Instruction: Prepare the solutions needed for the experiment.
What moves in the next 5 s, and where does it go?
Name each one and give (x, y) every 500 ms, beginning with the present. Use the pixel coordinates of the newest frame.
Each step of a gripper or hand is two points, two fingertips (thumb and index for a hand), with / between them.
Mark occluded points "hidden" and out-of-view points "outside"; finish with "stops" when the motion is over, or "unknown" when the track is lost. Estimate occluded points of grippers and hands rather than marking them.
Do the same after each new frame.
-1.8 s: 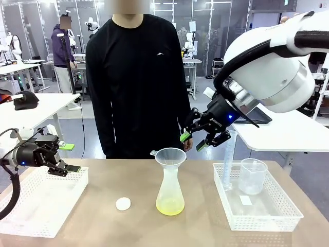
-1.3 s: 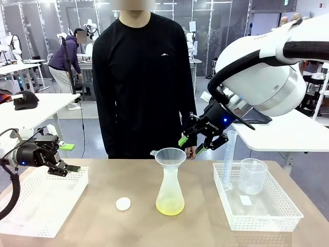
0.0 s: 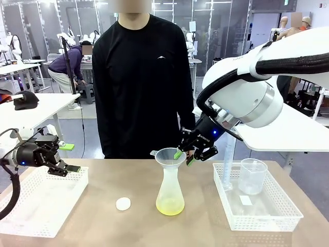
clear plastic funnel: (170, 160) (170, 160) (170, 158) (170, 152) (170, 144) (175, 138) (203, 136) (245, 134) (257, 145) (256, 163) (251, 180)
conical flask with yellow liquid: (170, 193) (170, 193) (170, 193) (170, 192) (170, 193) (170, 193) (170, 193) (170, 193) (170, 193) (165, 188) (156, 170)
hand on the right: (187, 157)/(189, 161) (186, 157)/(188, 161) (186, 157)/(187, 161) (184, 156)/(186, 160) (184, 156)/(186, 160) (183, 156)/(186, 159) (183, 156)/(186, 159) (183, 156)/(186, 159) (174, 160)/(186, 168) (163, 161)/(175, 170) (159, 144)/(158, 160)
robot's right gripper: (184, 164)/(177, 159) (180, 163)/(180, 163) (181, 163)/(180, 163) (182, 155)/(181, 155) (182, 147)/(182, 147) (188, 142)/(187, 142) (212, 138)/(211, 138) (261, 136)/(260, 135) (273, 147)/(272, 146) (271, 171)/(269, 170) (264, 179)/(263, 179)

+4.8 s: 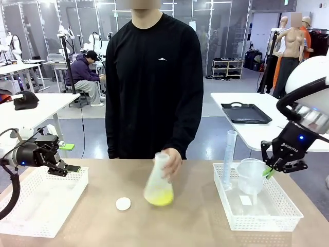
clear plastic funnel: (253, 176) (251, 180) (250, 195) (249, 205) (248, 204) (247, 203) stops
conical flask with yellow liquid: (159, 182) (155, 168) (159, 165) (161, 165) (154, 168) (150, 167) (151, 164) (152, 164) (151, 171) (150, 183) (148, 188)
white screw cap: (123, 204) (123, 204) (123, 204) (124, 201) (139, 165) (149, 141) (149, 139) (152, 139) (150, 145) (149, 157) (147, 163)
hand on the left: outside outside (124, 157)/(117, 163) (129, 182)/(125, 187) (142, 161)/(139, 166) (151, 137)/(144, 139) (152, 134)/(143, 137) (149, 133)/(147, 138) (152, 142)/(148, 151) (148, 153)/(141, 162) (132, 158)/(127, 164)
hand on the right: (156, 159)/(164, 168) (158, 141)/(157, 157) (159, 138)/(159, 152) (160, 138)/(162, 153) (155, 140)/(154, 156) (151, 138)/(149, 155) (151, 135)/(150, 152) (154, 136)/(153, 151) (160, 139)/(159, 149) (170, 145)/(172, 148) (176, 148)/(178, 152)
robot's right gripper: (266, 177)/(265, 176) (263, 179)/(262, 179) (271, 182)/(256, 175) (273, 182)/(255, 173) (273, 183)/(255, 174) (273, 183)/(255, 174) (265, 164)/(249, 152) (242, 155)/(234, 139) (231, 151)/(228, 135) (222, 149)/(222, 132) (222, 149)/(222, 132)

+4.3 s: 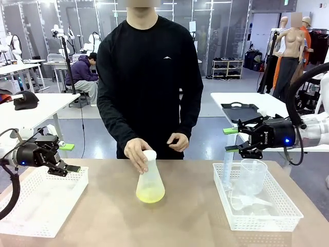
clear plastic funnel: (246, 201) (246, 201) (246, 201) (246, 201) (246, 201) (246, 201) (246, 201) (246, 199) (237, 161) (244, 131) (248, 122)
conical flask with yellow liquid: (150, 181) (149, 186) (148, 191) stops
white screw cap: (149, 155) (148, 161) (146, 167) stops
white perforated basket: (256, 199) (256, 199) (256, 199) (256, 199) (256, 199) (256, 199) (256, 199) (254, 198) (242, 163) (240, 131) (244, 123)
clear graduated cylinder: (229, 161) (229, 161) (229, 161) (229, 161) (229, 161) (229, 161) (229, 161) (228, 160) (224, 133) (223, 109) (229, 103)
clear plastic beaker: (252, 177) (252, 177) (252, 177) (252, 177) (252, 177) (252, 177) (252, 177) (252, 176) (242, 146) (238, 119) (242, 113)
hand on the left: (154, 152)/(147, 161) (138, 156)/(133, 163) (123, 160)/(119, 166) (120, 163)/(117, 168) (149, 160)/(144, 167) (186, 171)/(183, 178) (228, 191)/(229, 197) (243, 203)/(249, 216) (234, 167)/(236, 172) (230, 127)/(232, 135) (239, 119)/(240, 125)
hand on the right: (168, 143)/(170, 146) (174, 147)/(176, 150) (180, 151)/(181, 154) (185, 148)/(186, 151) (193, 143)/(193, 147) (203, 141)/(202, 145) (216, 141)/(213, 146) (227, 159)/(230, 164) (227, 135)/(232, 138) (227, 110)/(228, 117) (233, 105)/(234, 110)
robot's left gripper: (74, 150)/(80, 169) (74, 150)/(80, 169) (74, 150)/(80, 169) (76, 150)/(82, 168) (96, 145)/(104, 153) (100, 148)/(107, 151) (104, 142)/(113, 141) (119, 138)/(129, 132) (118, 136)/(127, 130) (127, 146)/(140, 132) (125, 148)/(140, 134)

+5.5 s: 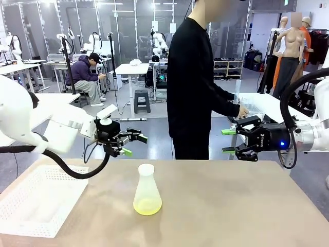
white perforated basket: (41, 201) (41, 201) (41, 201) (41, 201) (41, 201) (41, 201) (41, 198) (42, 192) (43, 194) stops
hand on the left: (247, 111)/(247, 115) (248, 111)/(248, 115) (249, 111)/(249, 115) (251, 111)/(250, 115) (253, 111)/(252, 115) (257, 110)/(257, 115) stops
robot's left gripper: (133, 155)/(148, 141) (139, 157)/(153, 144) (134, 162)/(150, 151) (133, 167)/(150, 158) (133, 171)/(151, 162) (133, 171)/(151, 162) (135, 175)/(153, 166) (139, 179)/(157, 169) (140, 182)/(159, 172) (141, 186)/(160, 175) (146, 185)/(162, 175)

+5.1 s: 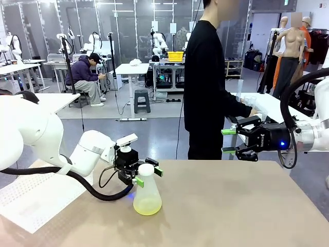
conical flask with yellow liquid: (147, 193) (147, 192) (148, 192) (152, 186) (143, 173) (115, 158) (79, 154) (64, 154) (64, 155) (52, 151) (38, 153)
white screw cap: (146, 169) (147, 168) (148, 167) (153, 161) (144, 148) (115, 133) (75, 129) (59, 129) (59, 130) (46, 127) (30, 129)
robot's left gripper: (147, 185)/(162, 176) (155, 183)/(160, 179) (155, 182)/(160, 179) (162, 178)/(167, 175) (154, 164)/(159, 161) (124, 148)/(129, 145) (82, 141)/(87, 137) (70, 143)/(74, 139) (73, 143)/(77, 139) (62, 139)/(66, 136) (39, 138)/(44, 135)

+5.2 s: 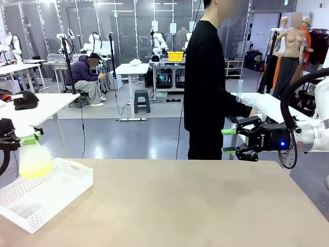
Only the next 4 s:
conical flask with yellow liquid: (34, 156) (34, 165) (33, 173) (33, 182) (34, 186) stops
white screw cap: (24, 132) (24, 141) (24, 150) (24, 159) (25, 163) stops
robot's left gripper: (38, 143)/(43, 139) (32, 155)/(38, 151) (34, 165)/(39, 161) (34, 171)/(40, 167) (34, 176)/(42, 170) (27, 179)/(44, 168) (21, 179)/(41, 166) stops

